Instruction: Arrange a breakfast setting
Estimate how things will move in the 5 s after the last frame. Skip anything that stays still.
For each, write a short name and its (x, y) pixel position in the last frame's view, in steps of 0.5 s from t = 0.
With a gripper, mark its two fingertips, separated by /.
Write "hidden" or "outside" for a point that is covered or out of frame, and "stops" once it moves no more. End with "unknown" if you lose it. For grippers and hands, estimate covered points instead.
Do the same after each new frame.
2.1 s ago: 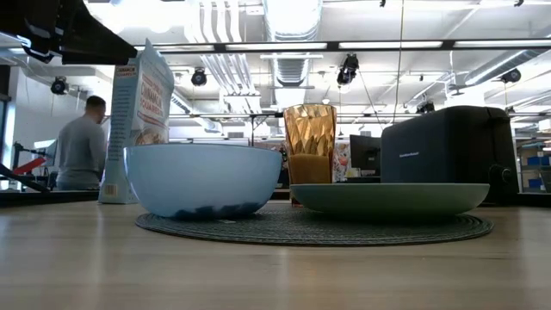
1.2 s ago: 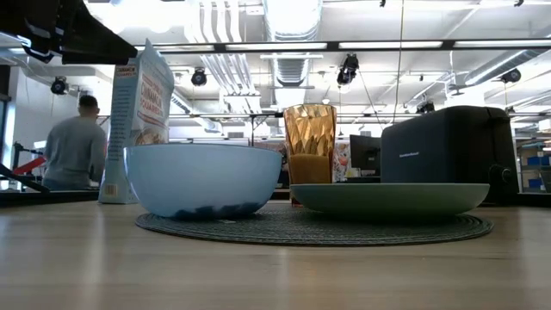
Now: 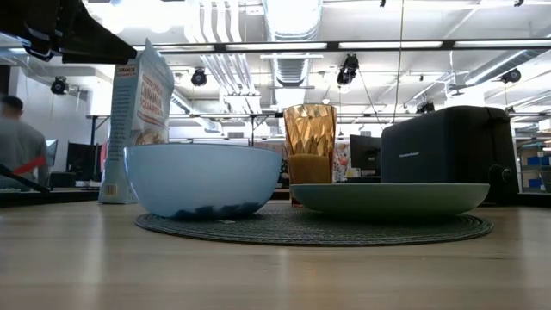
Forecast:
robot's left gripper: (129, 60)/(137, 55) (129, 60)/(137, 56) (129, 58)/(138, 53) (129, 58)/(138, 53) (130, 58)/(138, 52) (130, 59)/(138, 53) (130, 58)/(138, 54) (130, 60)/(137, 57) (130, 60)/(137, 57) (124, 63)/(130, 58) (120, 66)/(125, 62)

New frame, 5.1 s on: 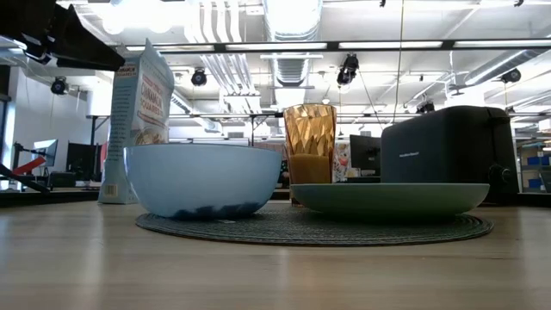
red apple: hidden hidden hidden hidden hidden (425, 81) (332, 100) (331, 143) (331, 177) stops
robot's left gripper: (119, 67)/(124, 63) (117, 74)/(122, 70) (117, 75)/(122, 71) (117, 74)/(122, 70) (118, 73)/(123, 69) (118, 73)/(124, 68) (118, 73)/(124, 68) (118, 73)/(124, 68) (118, 75)/(123, 70) (120, 68)/(126, 60) (126, 47)/(133, 36)
robot's right gripper: outside outside outside outside outside (412, 63)/(431, 72) (324, 70)/(341, 83) (331, 144)/(351, 153) (327, 128)/(353, 143) (305, 87)/(328, 105) (280, 59)/(292, 72)

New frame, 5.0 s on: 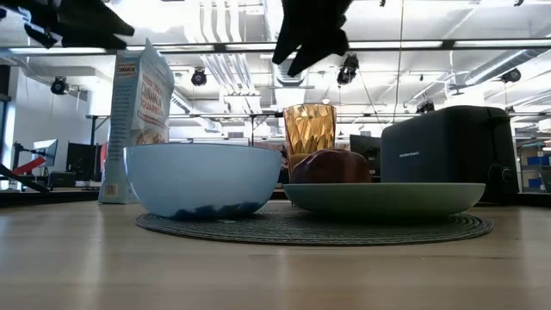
spoon with purple handle: hidden hidden hidden hidden hidden hidden hidden hidden (289, 138) (276, 97) (263, 76)
robot's left gripper: (126, 47)/(133, 36) (137, 16)/(145, 6) (136, 5)/outside (136, 8)/outside (132, 11)/(147, 3) (131, 12)/(145, 6) (131, 15)/(145, 10) (131, 18)/(145, 11) (131, 20)/(145, 13) (135, 29)/(149, 23) (149, 36)/(162, 35)
robot's right gripper: (280, 59)/(292, 72) (294, 90)/(298, 87) (292, 96)/(300, 93) (276, 123)/(291, 128) (279, 129)/(295, 135) (279, 150)/(294, 154) (290, 150)/(295, 150) (292, 149)/(292, 149) (290, 120)/(290, 120) (280, 66)/(280, 66) (263, 39)/(263, 39)

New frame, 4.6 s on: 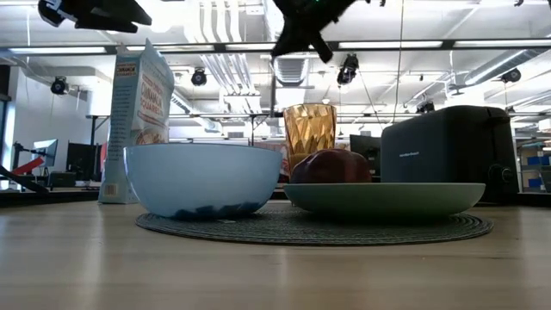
spoon with purple handle: (273, 87) (260, 73) (259, 73) (256, 70) (258, 71) (253, 64) (246, 55) (244, 53) (235, 53) (197, 58) (158, 63)
robot's left gripper: (137, 29)/(151, 23) (150, 34)/(163, 33) (165, 41)/(174, 40) (216, 62)/(230, 64) (239, 62)/(254, 60) (238, 58)/(255, 50) (243, 64)/(253, 59) (249, 63)/(251, 62) (247, 61)/(249, 60) (243, 66)/(246, 64) (188, 64)/(190, 60)
robot's right gripper: (274, 56)/(274, 56) (263, 38)/(263, 38) (261, 37)/(261, 37) (257, 31)/(257, 31) (259, 32)/(259, 32) (252, 18)/(252, 18) (249, 10)/(249, 10) (250, 11)/(250, 11) (256, 12)/(256, 13) (292, 41)/(298, 48) (313, 59)/(318, 62)

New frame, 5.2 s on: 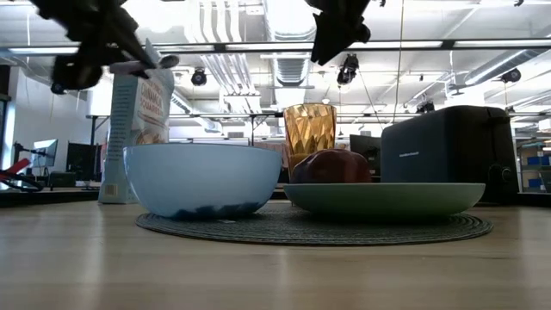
spoon with purple handle: (143, 65) (108, 105) (73, 145) (82, 179) (89, 197) (92, 212) stops
robot's left gripper: (154, 76)/(156, 72) (108, 116)/(113, 112) (87, 160)/(93, 158) (101, 192)/(108, 190) (106, 201)/(114, 199) (90, 206)/(109, 201) (119, 140)/(133, 128) (154, 36)/(154, 20) (139, 19)/(131, 4) (145, 43)/(139, 30) (146, 43)/(140, 30)
robot's right gripper: (314, 61)/(320, 64) (328, 71)/(333, 73) (347, 56)/(350, 58) (362, 26)/(365, 30) (368, 35)/(370, 39) (370, 40)/(372, 43) (381, 35)/(382, 38) (402, 61)/(405, 65) (389, 97)/(391, 104) (390, 112)/(390, 120) (402, 131)/(401, 139)

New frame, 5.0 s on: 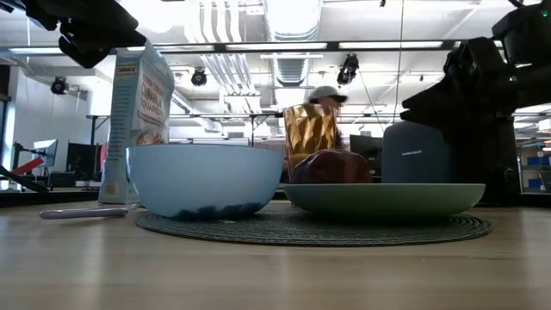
robot's left gripper: (146, 43)/(140, 30) (146, 43)/(140, 31) (146, 33)/(137, 21) (110, 60)/(95, 45) (112, 55)/(101, 45) (131, 91)/(133, 87) (131, 105)/(136, 103) (132, 108)/(137, 105) stops

